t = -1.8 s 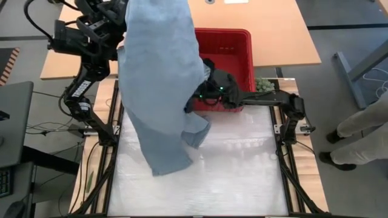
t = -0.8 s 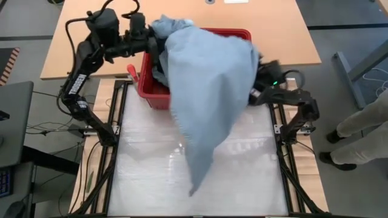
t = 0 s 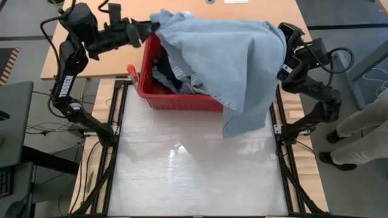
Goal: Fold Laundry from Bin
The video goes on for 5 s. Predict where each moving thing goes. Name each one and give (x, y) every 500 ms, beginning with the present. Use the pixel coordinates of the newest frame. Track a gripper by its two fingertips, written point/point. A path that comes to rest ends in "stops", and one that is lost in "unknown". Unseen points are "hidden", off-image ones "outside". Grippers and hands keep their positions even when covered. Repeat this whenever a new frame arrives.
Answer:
light blue jeans: (230, 67) (250, 88) (246, 76) (246, 80) (246, 80) (245, 79) (241, 81) (231, 77) (233, 69) (228, 67) (227, 68)
robot's left gripper: (155, 20)/(158, 22) (149, 34)/(148, 40) (195, 108)/(189, 121) (220, 101)/(218, 110) (220, 87)/(220, 97) (229, 80)/(229, 89) (227, 74)/(226, 81) (215, 61)/(215, 61) (213, 56)/(212, 57) (208, 47)/(199, 50) (212, 46)/(205, 48)
robot's right gripper: (253, 39)/(253, 39) (259, 33)/(259, 33) (257, 35)/(257, 34) (255, 34)/(254, 34) (255, 33)/(255, 33) (250, 30)/(250, 30) (251, 32)/(251, 32) (253, 25)/(252, 25) (254, 12)/(254, 12) (255, 4)/(255, 4) (236, 27)/(236, 27)

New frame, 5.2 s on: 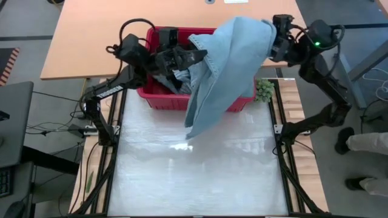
light blue jeans: (228, 70) (258, 82) (247, 89) (243, 94) (242, 94) (240, 99) (238, 98) stops
robot's left gripper: (213, 48)/(207, 50) (219, 55)/(217, 57) (223, 66)/(220, 69) (220, 65)/(220, 65) (206, 70)/(200, 74) (199, 86)/(199, 89) (192, 110)/(191, 118) (206, 114)/(206, 124) (213, 110)/(215, 120) (217, 101)/(220, 114) (222, 89)/(224, 105)
robot's right gripper: (239, 36)/(239, 36) (255, 49)/(255, 49) (241, 59)/(241, 59) (250, 63)/(249, 63) (254, 67)/(254, 66) (254, 65)/(254, 65) (256, 59)/(256, 59) (256, 60)/(255, 60) (255, 59)/(255, 59) (253, 61)/(253, 60) (252, 63)/(252, 63)

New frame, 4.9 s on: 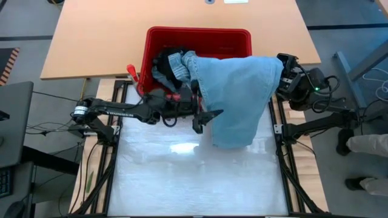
light blue jeans: (235, 97) (238, 98) (237, 98) (232, 94) (229, 90) (228, 90) (230, 94) (232, 99) (232, 102) (229, 101) (224, 99)
robot's left gripper: (222, 93)/(224, 109) (232, 91)/(231, 104) (231, 87)/(231, 87) (226, 79)/(226, 79) (223, 62)/(223, 62) (223, 63)/(223, 63) (224, 66)/(224, 66) (227, 74)/(225, 75) (226, 75)/(226, 75) (222, 78)/(222, 78) (219, 78)/(219, 78)
robot's right gripper: (253, 63)/(253, 63) (252, 62)/(252, 62) (259, 65)/(258, 65) (252, 75)/(247, 71) (253, 89)/(249, 81) (247, 86)/(246, 81) (253, 81)/(253, 80) (251, 82)/(251, 81) (253, 93)/(253, 91) (252, 98)/(251, 93) (269, 108)/(266, 96)

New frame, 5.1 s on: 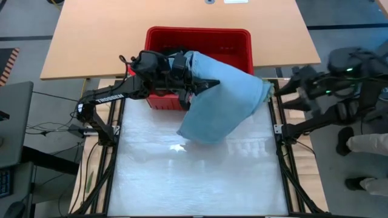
light blue jeans: (223, 98) (218, 105) (215, 107) (214, 101) (213, 100) (213, 101) (212, 103) (213, 108) (217, 116) (220, 121) (222, 126)
robot's left gripper: (219, 79)/(219, 79) (222, 92)/(222, 92) (220, 96)/(220, 96) (214, 86)/(214, 86) (213, 86)/(213, 86) (214, 89)/(214, 89) (214, 89)/(214, 89) (211, 93)/(211, 99) (204, 93)/(204, 95) (202, 98)/(203, 98) (206, 107)/(206, 107)
robot's right gripper: (275, 108)/(272, 97) (242, 99)/(241, 88) (245, 91)/(244, 80) (271, 92)/(271, 86) (257, 96)/(256, 92) (249, 92)/(249, 88) (236, 92)/(236, 88) (238, 93)/(238, 93) (239, 103)/(239, 102) (239, 112)/(239, 111) (240, 107)/(240, 106)

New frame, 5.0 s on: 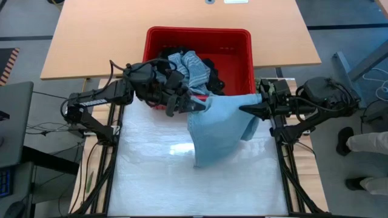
light blue jeans: (222, 126) (217, 124) (212, 122) (210, 106) (204, 161) (208, 173) (210, 177) (210, 179) (213, 180) (210, 180) (209, 178)
robot's left gripper: (206, 107)/(206, 107) (196, 103)/(196, 104) (198, 86)/(198, 86) (190, 69)/(190, 69) (190, 174)/(190, 174) (192, 178)/(192, 178) (201, 211)/(201, 211) (202, 215)/(201, 217) (182, 214)/outside (184, 189)/(181, 201) (190, 191)/(188, 202)
robot's right gripper: (240, 107)/(240, 106) (240, 105)/(240, 104) (231, 92)/(231, 91) (228, 73)/(228, 73) (223, 171)/(223, 170) (237, 204)/(233, 199) (243, 208)/(240, 200) (232, 210)/(232, 210) (241, 214)/(240, 214) (230, 200)/(230, 199) (233, 185)/(232, 184)

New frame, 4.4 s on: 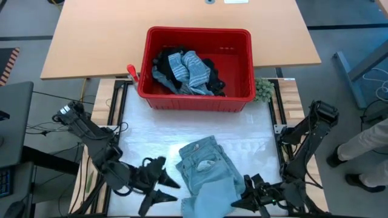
light blue jeans: (210, 180) (210, 178) (209, 177) (209, 176) (209, 176) (209, 174) (205, 157) (200, 131) (194, 136) (202, 180) (204, 177)
robot's left gripper: (180, 190)/(177, 201) (189, 192)/(187, 203) (192, 183)/(191, 194) (193, 180)/(190, 199) (193, 184)/(192, 202) (196, 187)/(196, 199) (195, 178)/(195, 178) (177, 103)/(177, 103) (175, 131)/(175, 131) (183, 206)/(183, 207) (188, 182)/(188, 182)
robot's right gripper: (232, 205)/(231, 204) (232, 186)/(232, 185) (231, 185)/(231, 184) (229, 182)/(228, 181) (226, 179)/(226, 179) (226, 180)/(226, 179) (227, 159)/(227, 158) (216, 87)/(216, 87) (222, 133)/(221, 133) (221, 205)/(221, 205) (206, 168)/(206, 168)

